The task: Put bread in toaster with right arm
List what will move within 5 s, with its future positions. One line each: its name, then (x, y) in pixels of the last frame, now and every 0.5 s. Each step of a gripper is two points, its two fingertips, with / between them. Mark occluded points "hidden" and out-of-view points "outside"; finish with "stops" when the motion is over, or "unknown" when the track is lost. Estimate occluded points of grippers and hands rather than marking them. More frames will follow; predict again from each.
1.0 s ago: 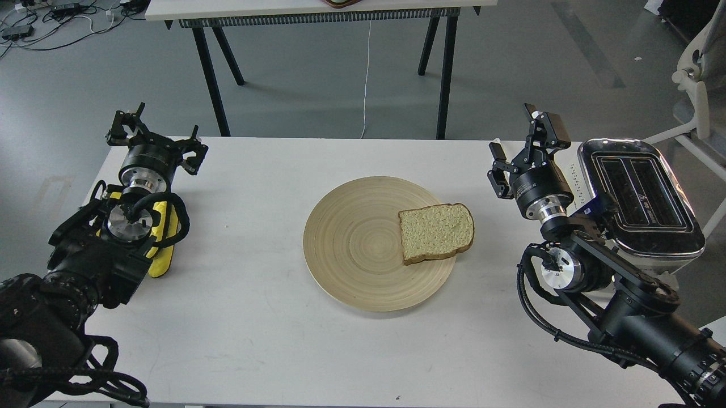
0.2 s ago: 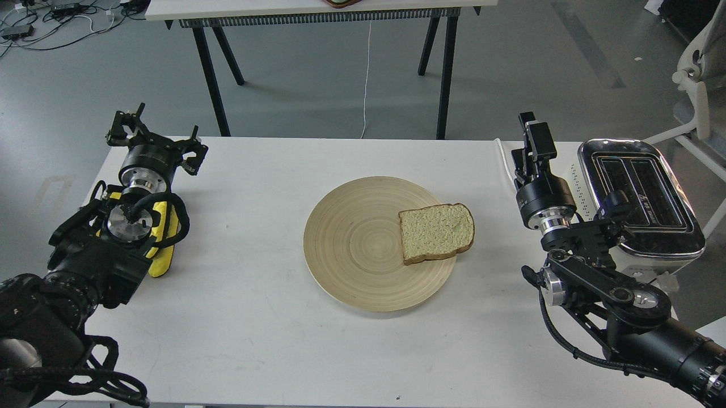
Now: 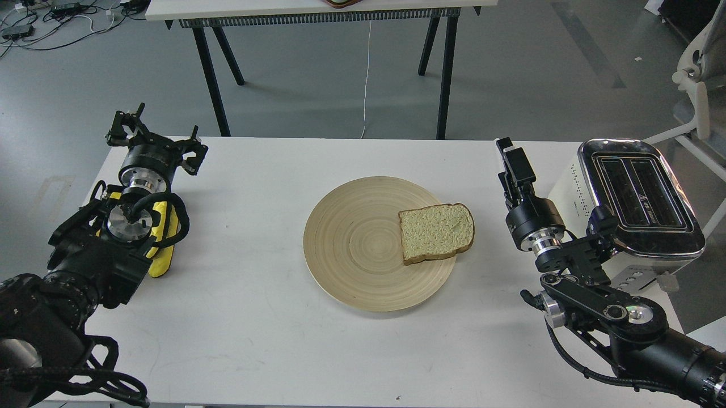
slice of bread: (436, 232) (436, 232) (435, 232) (434, 232) (433, 231) (494, 133) (662, 79) (675, 148) (656, 173) (626, 186) (622, 189)
robot's right gripper: (501, 148)/(504, 177) (502, 190)/(509, 217) (473, 209)/(479, 228) (468, 221)/(472, 231) (469, 224)/(469, 224) (526, 135)/(526, 135) outside outside (701, 157)/(701, 157) (672, 149)/(697, 169) (626, 76)/(623, 109)

